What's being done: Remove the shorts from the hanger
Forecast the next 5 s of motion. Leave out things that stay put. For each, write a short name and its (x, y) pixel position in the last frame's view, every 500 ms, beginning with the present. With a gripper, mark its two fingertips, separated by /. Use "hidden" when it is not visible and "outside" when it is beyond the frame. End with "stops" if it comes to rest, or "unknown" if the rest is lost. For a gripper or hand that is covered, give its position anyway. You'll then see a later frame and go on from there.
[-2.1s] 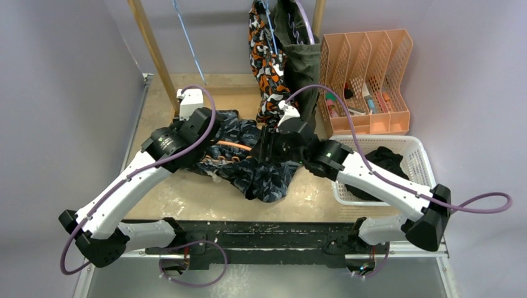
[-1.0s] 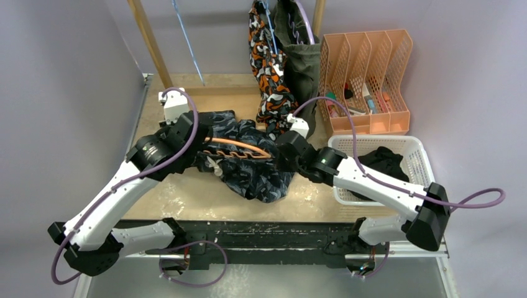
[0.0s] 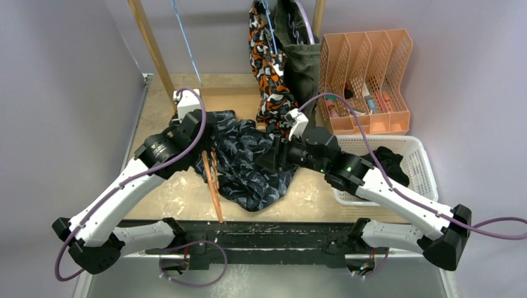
orange plastic hanger: (210, 175) (223, 167) (227, 164) (228, 162) (228, 159) (229, 157) (230, 154) (235, 154) (237, 156) (253, 142) (263, 124)
robot's left gripper: (200, 133)/(201, 133) (212, 130)/(213, 130) (211, 129)/(212, 128) (206, 128)/(207, 128) (202, 128)/(203, 127) (201, 126)/(202, 126) (202, 126)/(203, 126) (207, 125)/(221, 120) (188, 132)/(209, 125) (178, 145)/(200, 136) (194, 148)/(215, 140)
robot's right gripper: (257, 160)/(267, 156) (235, 175)/(248, 164) (231, 179)/(245, 166) (227, 186)/(239, 172) (236, 185)/(243, 177) (240, 178)/(246, 171) (243, 170)/(244, 170) (257, 172)/(257, 171) (262, 180)/(263, 179) (272, 171)/(273, 170) (289, 156)/(290, 155)

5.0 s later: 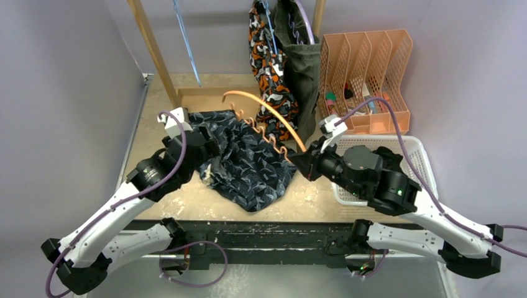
orange plastic hanger: (263, 124) (268, 94) (258, 49) (237, 19) (237, 14) (234, 17) (231, 22) (229, 27) (231, 33) stops
robot's left gripper: (194, 148)/(216, 140) (193, 158)/(214, 148) (190, 162)/(211, 152) (179, 163)/(201, 152) (180, 163)/(202, 152) (183, 164)/(205, 153) (187, 163)/(209, 152) (190, 158)/(213, 149) (193, 156)/(216, 147) (163, 153)/(185, 138) (147, 161)/(171, 145)
robot's right gripper: (290, 155)/(291, 155) (286, 128)/(287, 127) (271, 88)/(272, 88) (254, 60)/(255, 59) (255, 56)/(256, 55) (251, 55)/(252, 55) (245, 59)/(247, 59) (239, 74)/(256, 62) (261, 151)/(272, 141) (236, 183)/(255, 171) (208, 181)/(227, 168)

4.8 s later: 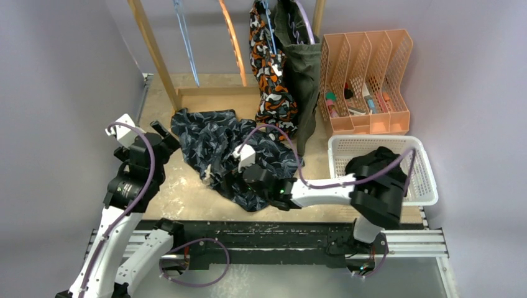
dark leaf-print shorts: (240, 159) (239, 159) (242, 162) (250, 170) (255, 176) (253, 178) (253, 182) (252, 183) (255, 186) (263, 174) (294, 172)
robot's left gripper: (146, 151)/(169, 135) (143, 170)/(164, 152) stops
robot's right gripper: (222, 183)/(242, 170) (208, 184)/(225, 173) (223, 175)/(223, 175) (246, 150)/(246, 150) (248, 144)/(248, 144) (260, 159)/(260, 159) (246, 185)/(265, 174) (244, 179)/(257, 174) (260, 181)/(261, 181) (268, 166)/(269, 165) (303, 167)/(304, 167)

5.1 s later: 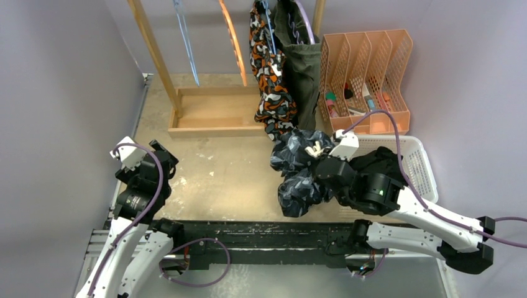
dark leaf-print shorts: (303, 171) (340, 150) (371, 133) (383, 143) (389, 156) (388, 157) (386, 160) stops
robot's right gripper: (313, 162)/(314, 162) (346, 142)/(346, 143) (373, 128)/(373, 128) (408, 119)/(409, 120) (398, 155)/(398, 155) (391, 158)/(396, 166) (406, 132)/(418, 150) (381, 154)/(390, 166) (379, 138)/(389, 151) (353, 109)/(368, 114) (310, 119)/(320, 114)

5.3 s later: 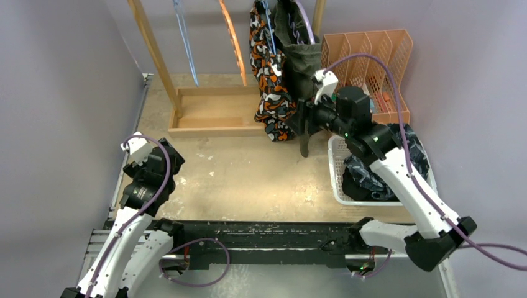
orange camouflage shorts: (271, 71) (271, 71) (271, 71) (271, 71) (270, 71) (269, 71) (269, 70) (266, 72) (266, 76) (268, 86) (279, 115)
light blue wire hanger: (270, 27) (270, 27) (270, 27) (270, 27) (269, 27) (269, 25) (271, 21) (274, 17) (270, 23) (270, 40) (283, 88)
robot's left gripper: (148, 171)/(171, 154) (148, 171)/(171, 154) (148, 171)/(171, 154) (148, 171)/(171, 154) (148, 171)/(171, 153) (148, 170)/(171, 154) (146, 170)/(169, 153) (145, 171)/(168, 153) (145, 172)/(167, 154) (145, 173)/(168, 155) (158, 165)/(181, 148)
robot's right gripper: (286, 120)/(299, 114) (283, 75)/(301, 71) (271, 63)/(287, 60) (268, 65)/(285, 62) (266, 62)/(283, 59) (271, 60)/(278, 59) (273, 58)/(273, 58) (277, 50)/(277, 50) (276, 65)/(276, 65) (277, 68)/(277, 68) (295, 132)/(295, 132)

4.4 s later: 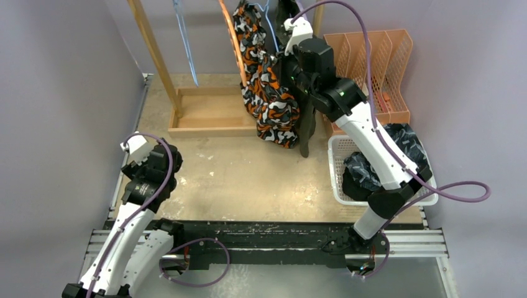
orange camouflage shorts: (266, 79) (278, 113) (280, 126) (275, 134) (268, 140) (262, 147) (257, 152) (256, 155) stops
light blue wire hanger: (266, 30) (285, 82) (278, 110) (268, 131) (261, 135) (255, 131) (251, 132) (250, 140) (250, 142) stops
robot's left gripper: (145, 173)/(168, 155) (149, 170)/(172, 152) (189, 165)/(206, 149) (214, 162)/(228, 149) (218, 154)/(226, 149) (210, 135)/(213, 134) (200, 130)/(201, 130) (197, 142)/(198, 142) (195, 138)/(196, 137) (197, 137)/(198, 136) (195, 141)/(196, 140)
robot's right gripper: (275, 67)/(275, 67) (295, 125)/(295, 125) (294, 150)/(294, 150) (289, 168)/(289, 168) (284, 179)/(284, 179) (284, 175)/(284, 175) (284, 165)/(284, 165) (287, 171)/(287, 171) (286, 176)/(286, 176) stops

